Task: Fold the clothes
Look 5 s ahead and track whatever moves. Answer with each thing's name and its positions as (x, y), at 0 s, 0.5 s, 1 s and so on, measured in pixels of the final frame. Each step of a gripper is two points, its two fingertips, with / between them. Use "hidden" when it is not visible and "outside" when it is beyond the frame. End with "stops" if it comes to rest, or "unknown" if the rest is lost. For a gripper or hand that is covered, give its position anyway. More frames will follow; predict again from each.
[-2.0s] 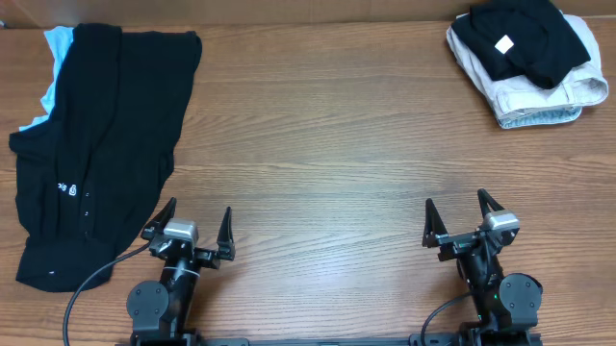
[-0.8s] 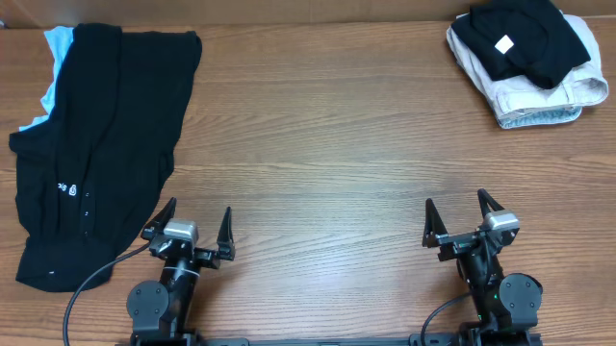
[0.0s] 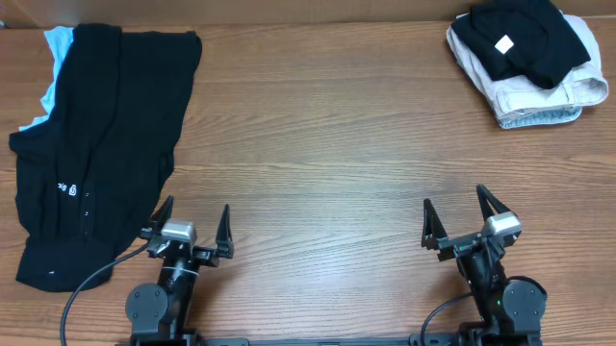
black shirt: (99, 147) (99, 147) (99, 147) (99, 147) (99, 147) (99, 147) (99, 147) (99, 147) (101, 146) (122, 145) (204, 134)
light blue shirt: (96, 125) (96, 125) (96, 125) (96, 125) (96, 125) (96, 125) (96, 125) (96, 125) (97, 125) (111, 126) (165, 131)
robot's left gripper: (174, 200)/(224, 205) (169, 198)/(222, 205) (154, 172)/(212, 182) (180, 137)/(227, 144) (203, 163)/(242, 165) (179, 168)/(221, 170) (159, 170)/(193, 170) (155, 173)/(177, 172) (167, 174)/(167, 174) (211, 129)/(212, 129) (253, 83)/(253, 84)
robot's right gripper: (426, 200)/(476, 186) (418, 207)/(468, 184) (415, 175)/(462, 154) (374, 140)/(408, 131) (352, 141)/(373, 139) (322, 155)/(348, 148) (314, 158)/(341, 149) (315, 159)/(341, 150) (320, 160)/(340, 154) (373, 145)/(394, 148) (393, 146)/(413, 153)

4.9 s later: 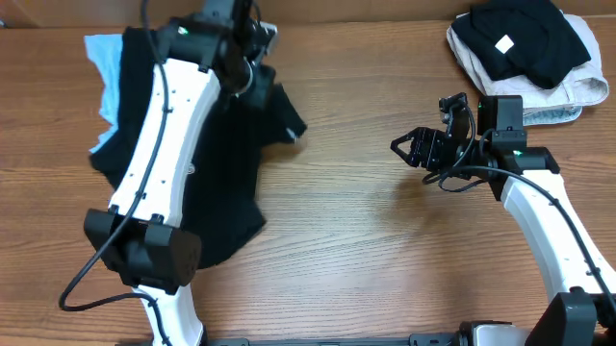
black shirt: (194, 145) (241, 90) (327, 115) (355, 137) (346, 146) stops
light blue shirt: (162, 130) (177, 136) (177, 136) (177, 136) (177, 136) (177, 136) (177, 136) (167, 134) (140, 128) (128, 127) (124, 129)
robot's left gripper: (256, 97)/(256, 97) (278, 9)/(278, 9) (362, 19)/(362, 20) (379, 82)/(379, 82) (284, 79)/(321, 88) (238, 130)/(283, 128) (230, 154)/(273, 152) (215, 167)/(257, 162) (151, 161)/(193, 150) (96, 167)/(140, 156) (101, 132)/(145, 118)
robot's right gripper: (393, 147)/(413, 153) (393, 146)/(413, 152) (411, 148)/(430, 158) (430, 149)/(447, 161) (434, 149)/(453, 161) (433, 148)/(453, 162) (433, 148)/(455, 162) (435, 148)/(458, 162) (436, 145)/(459, 159) (437, 146)/(461, 160) (436, 149)/(461, 164)

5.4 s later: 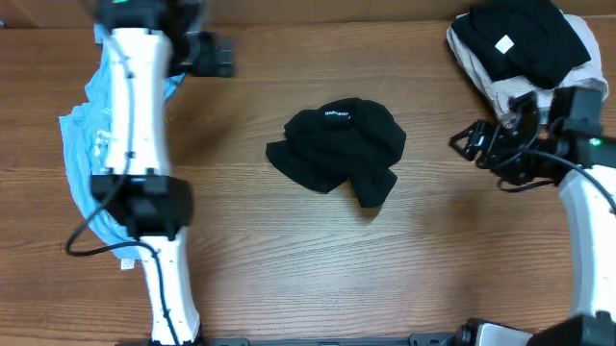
black shirt: (343, 146) (343, 146) (343, 146) (343, 146) (343, 147) (340, 140) (333, 121) (325, 102) (320, 91) (318, 86) (315, 79)
robot's left gripper: (196, 76)/(243, 72) (326, 86)/(367, 110) (333, 125)/(363, 146) (321, 126)/(349, 147) (323, 140)/(346, 155) (338, 101)/(339, 102) (345, 40)/(348, 41) outside outside outside outside
robot's right gripper: (454, 143)/(484, 159) (494, 141)/(531, 163) (506, 142)/(543, 166) (506, 140)/(544, 165) (506, 140)/(544, 165) (499, 134)/(532, 156) (420, 115)/(451, 124) (385, 124)/(415, 135) (361, 126)/(390, 135) (330, 133)/(358, 141) (330, 131)/(361, 140)

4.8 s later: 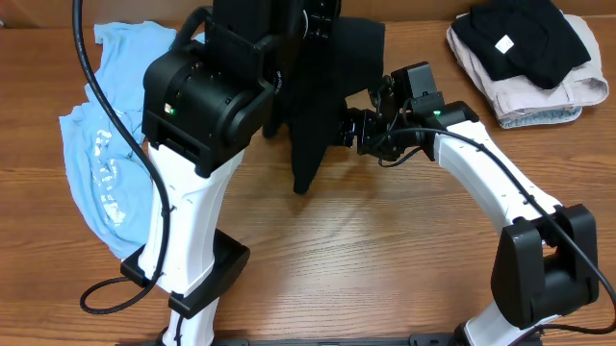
black shirt: (316, 84) (313, 71) (293, 96) (308, 81) (290, 88) (286, 81) (284, 79) (296, 90) (312, 108) (302, 106) (269, 108)
robot's left gripper: outside outside outside outside outside outside outside outside (230, 22)/(231, 22) outside (141, 18)/(142, 18)
robot's right gripper: (330, 136)/(359, 146) (320, 133)/(352, 139) (317, 112)/(351, 115) (302, 132)/(329, 134) (332, 147)/(351, 156) (297, 163)/(308, 159) (302, 160)/(302, 160) (379, 123)/(380, 123) (443, 107)/(443, 107) (555, 90)/(555, 90) outside

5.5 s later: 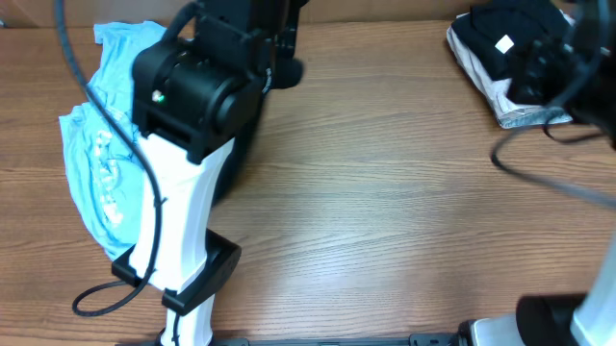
black shirt: (236, 111) (367, 104) (331, 145) (323, 145) (321, 143) (321, 143) (321, 143) (304, 139) (283, 135) stops
robot's left gripper: outside outside (293, 56)/(298, 57) (256, 87)/(270, 91) (257, 81)/(297, 88) (320, 132)/(345, 146) (324, 142)/(325, 142) (258, 100)/(259, 100) (153, 99)/(195, 98) (168, 96)/(211, 88) (153, 61)/(203, 58)
robot's right gripper: (509, 55)/(509, 55) (541, 62)/(569, 71) (497, 86)/(525, 95) (452, 110)/(479, 118) (446, 109)/(479, 118) (477, 111)/(512, 126) (477, 111)/(512, 126) (477, 112)/(512, 127) (455, 116)/(490, 129) (397, 163)/(427, 171) (352, 181)/(382, 181)

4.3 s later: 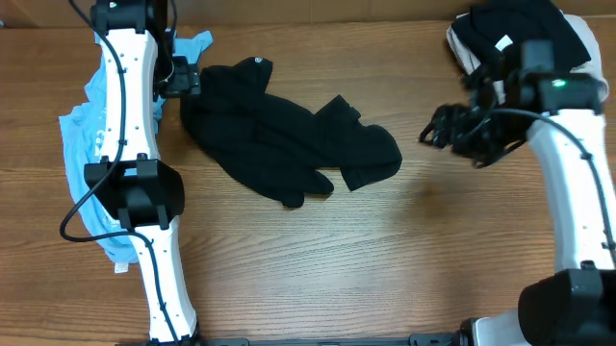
black shirt: (280, 135) (280, 135) (280, 135) (280, 135) (282, 137) (284, 140) (288, 137) (306, 135) stops
robot's left gripper: (154, 108)/(197, 100) (147, 58)/(198, 53) (174, 70)/(216, 67) (187, 75)/(227, 72) (187, 72)/(227, 69) (184, 70)/(225, 67) (183, 73)/(216, 72) (262, 117)/(288, 122) (307, 140)/(335, 154) (305, 154)/(319, 158) (310, 160)/(313, 160)
robot's right gripper: (418, 145)/(448, 154) (367, 180)/(397, 183) (353, 181)/(380, 180) (355, 183)/(377, 181) (372, 193)/(373, 192) (424, 168)/(425, 168) (427, 130)/(427, 130) (450, 113)/(452, 114) stops

